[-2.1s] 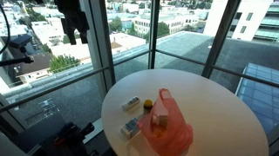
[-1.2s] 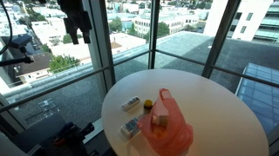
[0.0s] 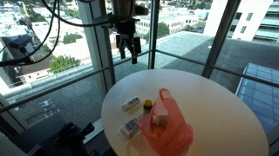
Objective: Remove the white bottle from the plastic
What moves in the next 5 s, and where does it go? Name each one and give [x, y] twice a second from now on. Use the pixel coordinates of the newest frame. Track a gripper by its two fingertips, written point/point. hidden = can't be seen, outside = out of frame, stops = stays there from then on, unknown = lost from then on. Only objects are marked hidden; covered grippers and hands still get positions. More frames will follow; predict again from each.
pink plastic bag: [166, 126] [166, 126] [166, 126] [166, 126] [166, 126] [166, 126] [166, 126] [166, 126] [167, 127] [168, 131] [169, 137]
gripper: [134, 63]/[124, 59] [135, 67]/[125, 62] [140, 70]/[130, 64] [147, 81]/[137, 72] [151, 97]/[142, 85] [154, 115]/[145, 99] [152, 130]/[145, 111] [152, 131]/[144, 112] [155, 131]/[147, 113] [157, 140]/[149, 121] outside/[155, 138]

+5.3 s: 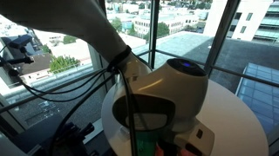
white bottle with yellow label: hidden hidden hidden [167, 135] [166, 135] [165, 136] [165, 133] [166, 126] [165, 117] [158, 106] [147, 96]
pink plastic bag: [170, 141] [170, 141] [169, 139] [168, 138] [169, 137] [170, 136] [170, 135] [171, 134] [171, 132] stops
gripper: outside/[161, 147] outside/[162, 143] [168, 154]/[162, 132] [169, 146]/[163, 126] [166, 143]/[161, 124] [164, 143]/[159, 125] [164, 141]/[160, 129] [167, 132]/[163, 121] [166, 125]/[162, 114] [163, 114]/[158, 104] [149, 99]/[143, 91]

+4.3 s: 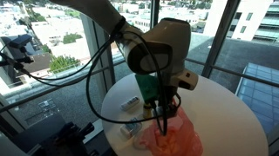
white bottle with yellow label: [162, 111] [151, 97] [138, 94] [134, 99] [135, 108] [136, 111] [136, 112] stops
gripper: [165, 119]/[160, 108] [154, 103]/[149, 94] [140, 95]/[134, 88] [135, 102]/[129, 95] [138, 111]/[131, 105] [140, 116]/[133, 109] [143, 117]/[134, 107] [146, 117]/[137, 105] [151, 104]/[142, 92] [149, 89]/[137, 77] [147, 86]/[136, 75]

